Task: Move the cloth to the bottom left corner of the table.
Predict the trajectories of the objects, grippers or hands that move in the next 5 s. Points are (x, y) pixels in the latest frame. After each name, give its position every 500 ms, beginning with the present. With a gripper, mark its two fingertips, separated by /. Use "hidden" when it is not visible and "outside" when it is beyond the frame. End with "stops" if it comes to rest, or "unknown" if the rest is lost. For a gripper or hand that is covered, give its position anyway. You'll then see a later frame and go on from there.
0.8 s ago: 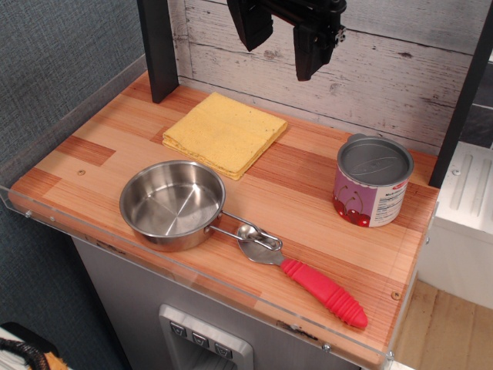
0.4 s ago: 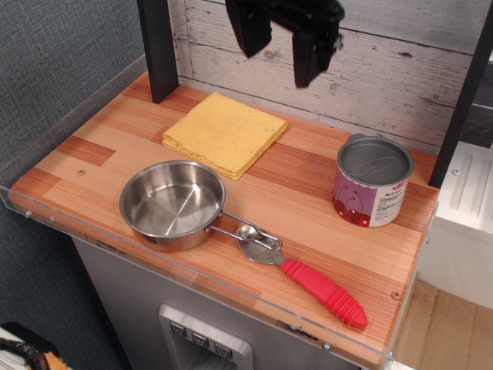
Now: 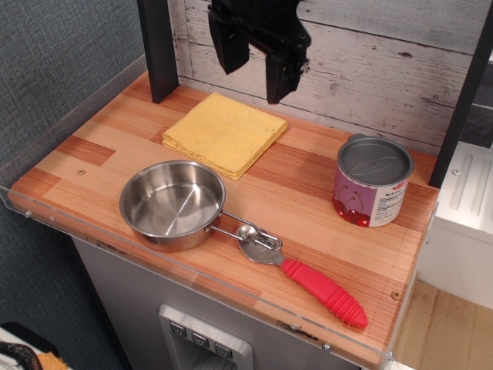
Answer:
yellow cloth: (225, 134) (225, 134) (225, 134) (222, 134) (215, 131) (191, 126) (157, 130) (131, 146) (111, 161) (97, 169) (93, 172)
black robot gripper: (229, 73)/(273, 103) (211, 93)/(237, 113) (213, 120)/(224, 128) (208, 136)/(214, 139) (200, 134)/(206, 138) (175, 131)/(181, 135) (140, 135)/(146, 139) (113, 151)/(120, 154) (93, 165)/(100, 169) (79, 176)/(86, 180) (63, 168)/(82, 175)

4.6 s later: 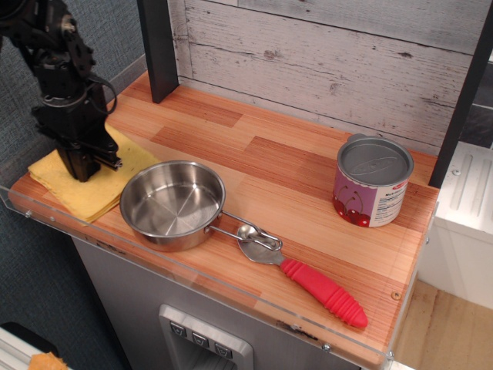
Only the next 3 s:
black robot gripper: (76, 178)/(83, 182) (60, 165)/(81, 173) (43, 152)/(79, 165) (41, 126)/(86, 144) (62, 104)/(110, 127) (105, 100)/(150, 129) (130, 97)/(175, 129)

